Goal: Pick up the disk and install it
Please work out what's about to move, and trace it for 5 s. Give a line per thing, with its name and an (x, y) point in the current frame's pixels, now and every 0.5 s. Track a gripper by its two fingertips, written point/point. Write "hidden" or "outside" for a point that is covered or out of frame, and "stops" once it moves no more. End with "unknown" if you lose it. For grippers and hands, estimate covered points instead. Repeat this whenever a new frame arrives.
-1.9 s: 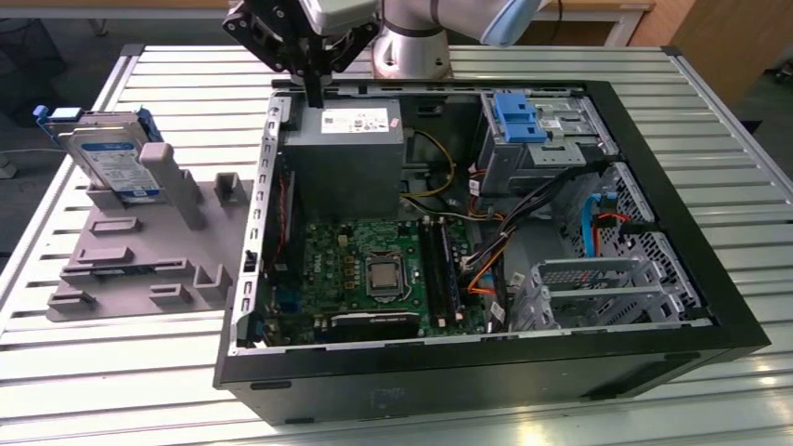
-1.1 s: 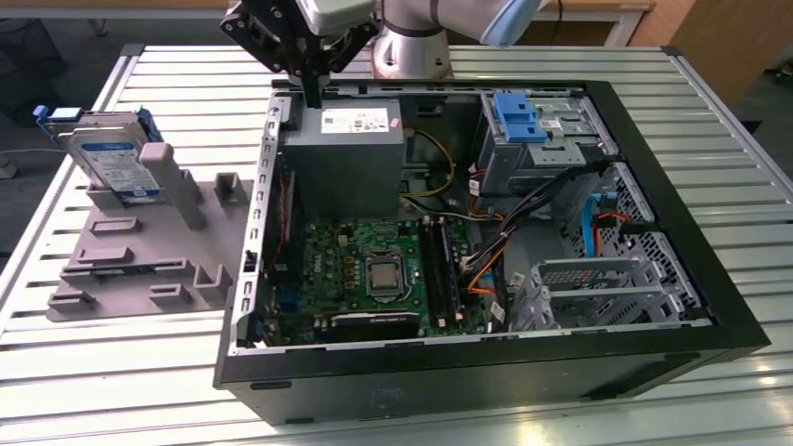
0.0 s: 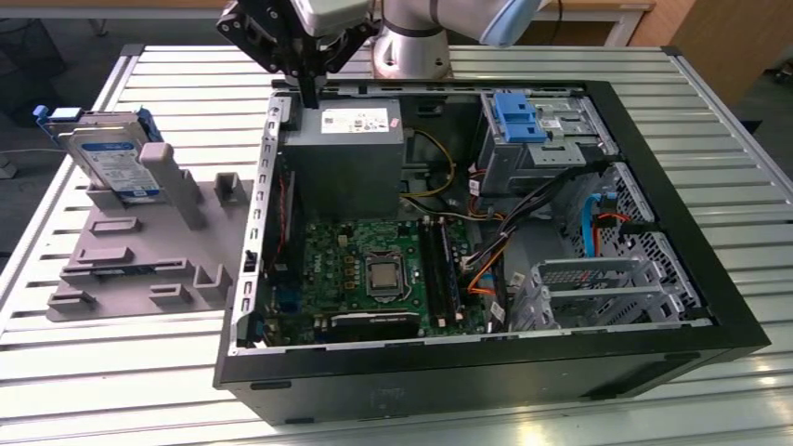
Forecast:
black robot gripper: (307, 108)/(315, 108) (305, 108)/(313, 108) (304, 108)/(311, 108) (303, 109)/(310, 109) (301, 109)/(308, 109) (297, 109)/(305, 109) (293, 109)/(301, 109) (290, 109)/(297, 109) (285, 108)/(292, 108) (277, 105)/(285, 105) (270, 102)/(278, 102)

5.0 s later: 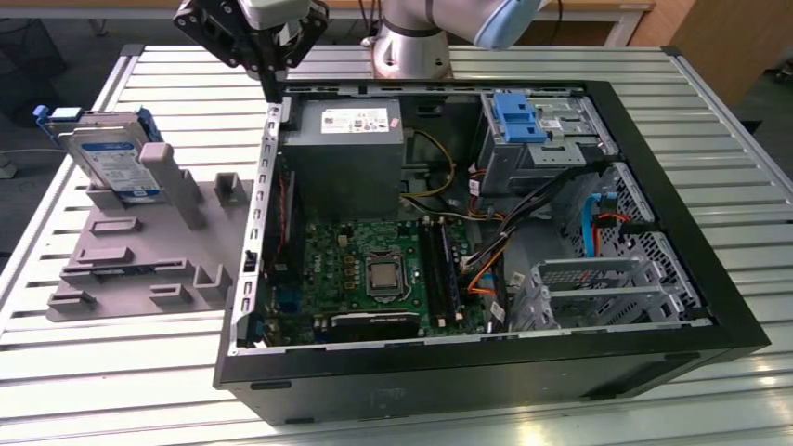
black robot gripper: (270, 102)/(278, 102) (270, 102)/(278, 102) (263, 101)/(271, 101) (252, 99)/(259, 99) (232, 96)/(239, 96) (212, 92)/(219, 92) (192, 90)/(199, 90) (172, 90)/(179, 90) (153, 90)/(160, 90) (133, 90)/(141, 90) (113, 90)/(121, 90)

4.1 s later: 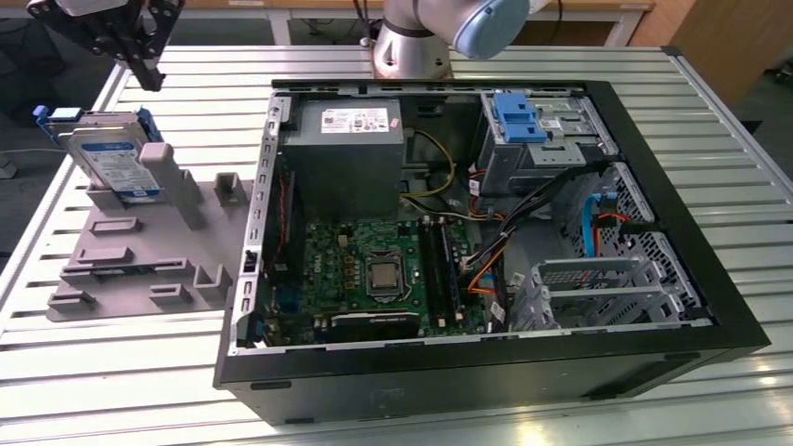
black robot gripper: (149, 90)/(156, 90) (129, 90)/(137, 90) (110, 90)/(117, 90) (90, 91)/(98, 91) (72, 93)/(79, 93) (60, 94)/(68, 94) stops

